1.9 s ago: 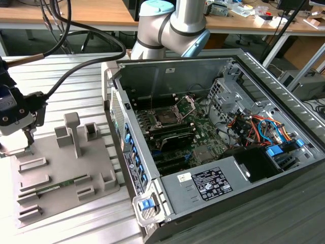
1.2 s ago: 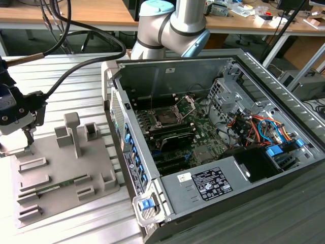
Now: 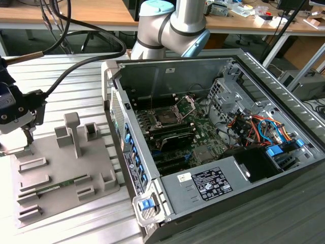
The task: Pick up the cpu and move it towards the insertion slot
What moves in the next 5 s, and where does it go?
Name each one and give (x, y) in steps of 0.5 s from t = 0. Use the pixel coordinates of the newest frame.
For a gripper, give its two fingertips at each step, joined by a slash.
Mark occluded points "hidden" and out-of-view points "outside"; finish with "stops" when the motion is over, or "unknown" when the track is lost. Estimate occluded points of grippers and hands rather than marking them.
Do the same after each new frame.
silver square CPU: (12, 142) (12, 141) (11, 141) (11, 140) (11, 140) (11, 140) (10, 139) (10, 139) (9, 137) stops
gripper: (30, 140)/(1, 148) (29, 140)/(1, 148) (29, 140)/(1, 147) (29, 139)/(0, 147) (29, 138)/outside (28, 138)/outside (28, 137)/outside (28, 137)/outside (27, 135)/outside (27, 134)/outside (26, 133)/outside

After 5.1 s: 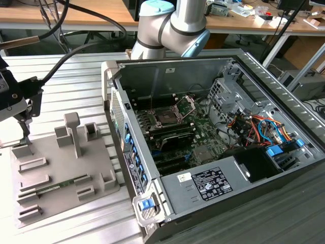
silver square CPU: (8, 135) (7, 134) (7, 134) (6, 133) (6, 132) (6, 132) (5, 131) (4, 130) (4, 129) stops
gripper: (26, 133)/outside (26, 132)/outside (25, 131)/outside (25, 131)/outside (25, 130)/outside (24, 130)/outside (24, 129)/outside (23, 128)/outside (23, 127)/outside stops

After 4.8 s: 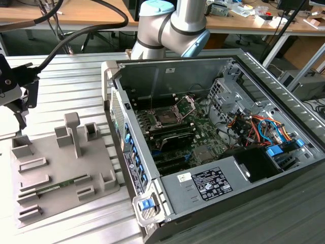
silver square CPU: (3, 128) (2, 125) (1, 123) (0, 122) (1, 121) (2, 121) (4, 121) (6, 120) (8, 120) (10, 120) (12, 119)
gripper: (22, 126)/outside (22, 124)/outside (21, 122)/outside (20, 120)/outside (20, 120)/outside (22, 120)/outside (24, 120)/outside (26, 119)/outside (27, 119)/outside (29, 119)/outside (31, 119)/outside

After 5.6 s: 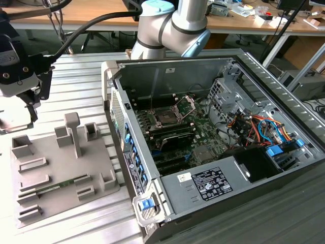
silver square CPU: (15, 119) (17, 119) (19, 119) (22, 118) (24, 118) (27, 118) (30, 117) (34, 117) (37, 116) (40, 116) (42, 116)
gripper: (33, 118)/(2, 126) (35, 118)/(4, 125) (38, 118)/(7, 125) (40, 117)/(9, 125) (42, 117)/(12, 124) (45, 117)/(15, 124) (47, 116)/(17, 123) (50, 116)/(21, 123) (54, 115)/(24, 122) (57, 115)/(28, 122) (59, 114)/(30, 121)

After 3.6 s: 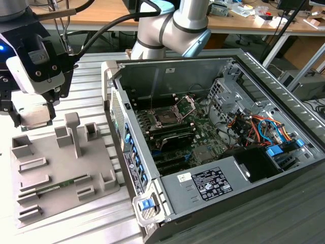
silver square CPU: (35, 116) (37, 116) (40, 116) (43, 116) (46, 115) (49, 115) (52, 114) (55, 114) (57, 114) (59, 113) (62, 113)
gripper: (51, 116)/(21, 123) (54, 115)/(25, 122) (57, 115)/(28, 122) (60, 114)/(31, 121) (62, 114)/(33, 121) (65, 114)/(37, 120) (68, 113)/(40, 120) (70, 113)/(42, 119) (72, 112)/(45, 119) (74, 112)/(47, 119) (76, 112)/(49, 118)

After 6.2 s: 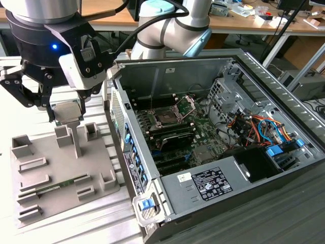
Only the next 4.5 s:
silver square CPU: (67, 112) (69, 112) (71, 112) (75, 111) (78, 111) (82, 110) (86, 110) (90, 109) (93, 109) (94, 109)
gripper: (81, 111)/(55, 118) (83, 111)/(57, 117) (85, 111)/(59, 117) (88, 110)/(62, 116) (91, 110)/(65, 116) (93, 109)/(68, 116) (102, 108)/(77, 114) (103, 108)/(79, 114) (105, 108)/(81, 114) (107, 107)/(83, 113)

